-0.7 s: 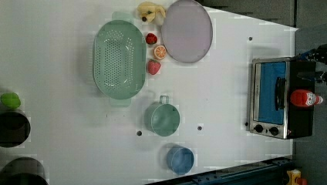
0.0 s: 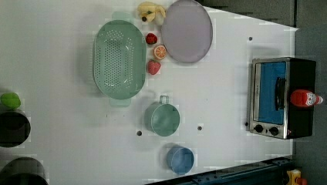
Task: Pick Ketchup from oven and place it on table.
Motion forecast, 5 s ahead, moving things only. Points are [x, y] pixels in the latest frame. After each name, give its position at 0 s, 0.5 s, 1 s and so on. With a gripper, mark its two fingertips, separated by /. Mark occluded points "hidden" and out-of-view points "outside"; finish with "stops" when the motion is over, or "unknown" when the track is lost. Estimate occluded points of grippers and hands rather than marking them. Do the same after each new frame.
red ketchup bottle: [305, 99] [305, 99] [305, 98] [306, 97] [307, 97] [307, 76] [252, 61] [236, 77] [226, 92] [222, 90] [217, 87]
robot gripper: outside outside outside [309, 85]/[310, 106] [309, 87]/[311, 105] [308, 67]/[315, 86] [241, 58]/[260, 74] [226, 74]/[242, 88] [219, 87]/[231, 101] [244, 72]/[255, 92] [274, 57]/[283, 83]

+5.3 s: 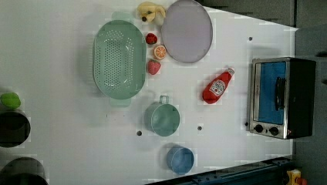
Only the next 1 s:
robot gripper: [314, 54]/[322, 81] [309, 69]/[325, 94] [300, 75]/[315, 99]

